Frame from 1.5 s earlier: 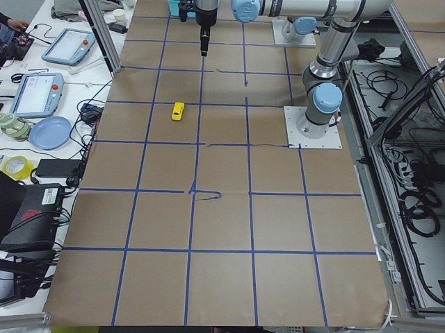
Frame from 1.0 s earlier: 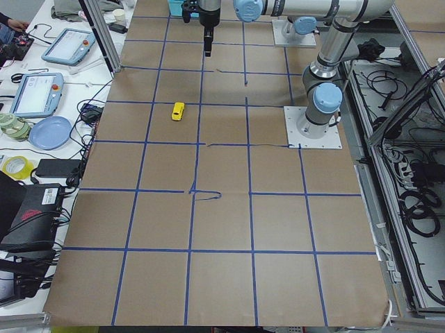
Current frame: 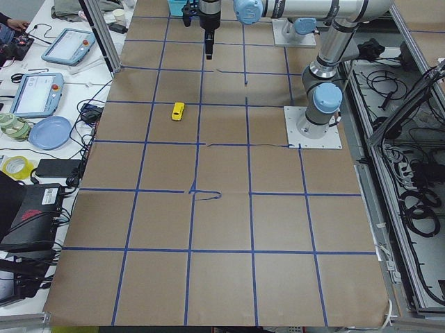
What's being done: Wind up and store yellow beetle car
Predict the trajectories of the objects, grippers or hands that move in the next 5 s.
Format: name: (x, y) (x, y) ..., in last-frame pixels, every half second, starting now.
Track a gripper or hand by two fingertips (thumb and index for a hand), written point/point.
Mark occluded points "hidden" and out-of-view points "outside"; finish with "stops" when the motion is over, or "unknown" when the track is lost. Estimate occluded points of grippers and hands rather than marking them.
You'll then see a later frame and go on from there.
human hand: (23, 29)/(29, 25) (22, 29)/(28, 26) (20, 29)/(27, 26) (10, 24)/(16, 23) (3, 20)/(8, 21) outside outside outside outside outside outside
robot's left gripper: (210, 60)/(210, 45) (210, 60)/(211, 45) (213, 60)/(213, 46) (213, 61)/(213, 46) (211, 63)/(210, 49) (204, 72)/(193, 59) (197, 88)/(180, 81) (192, 100)/(175, 96) (185, 106)/(168, 102) (185, 109)/(168, 105) (182, 109)/(171, 107)

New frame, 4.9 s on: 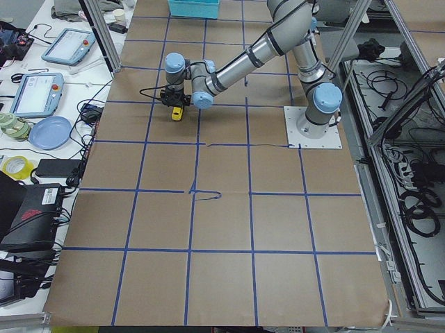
yellow beetle toy car: (178, 111) (177, 101) (177, 90) (177, 88) (177, 90) (174, 99) (171, 108) (170, 115) (168, 123) (168, 129) (168, 127)
robot's left gripper: (183, 109)/(170, 107) (179, 106)/(171, 105) (179, 86)/(171, 85) (182, 82)/(174, 81) (179, 88)/(172, 86) (178, 94)/(170, 93) (176, 103)/(169, 102) (174, 112)/(167, 111) (174, 121)/(166, 119) (173, 127)/(165, 125) (172, 129)/(164, 127)

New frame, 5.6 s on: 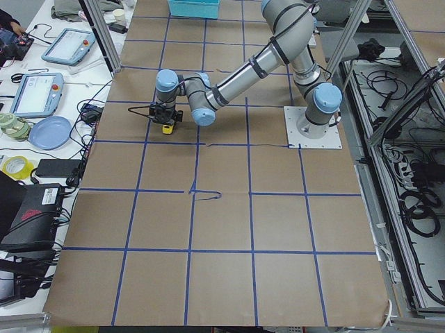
yellow beetle toy car: (169, 125) (178, 92) (187, 61) (188, 56) (189, 50) (190, 48) (190, 48) (190, 48) (190, 48) (190, 47) hidden
robot's left gripper: (174, 121)/(157, 117) (176, 110)/(160, 101) (182, 93)/(170, 79) (196, 81)/(189, 66) (204, 67)/(199, 53) (209, 65)/(207, 50) (213, 59)/(212, 45) stops
robot's right gripper: outside outside outside outside outside (196, 20)/(182, 15) (196, 40)/(181, 37) (196, 48)/(182, 45) (198, 49)/(184, 47) (194, 48)/(187, 46) (190, 37)/(183, 35)

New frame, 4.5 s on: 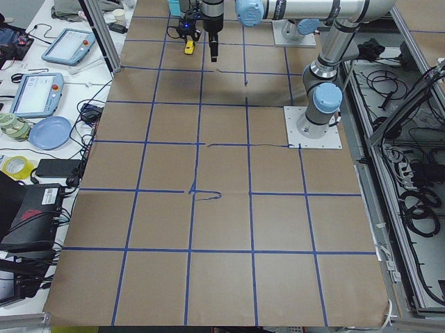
robot's right gripper: (194, 48)/(187, 46) (189, 36)/(183, 34) outside outside outside (196, 1)/(190, 0) (197, 5)/(191, 4) outside outside (195, 6)/outside outside

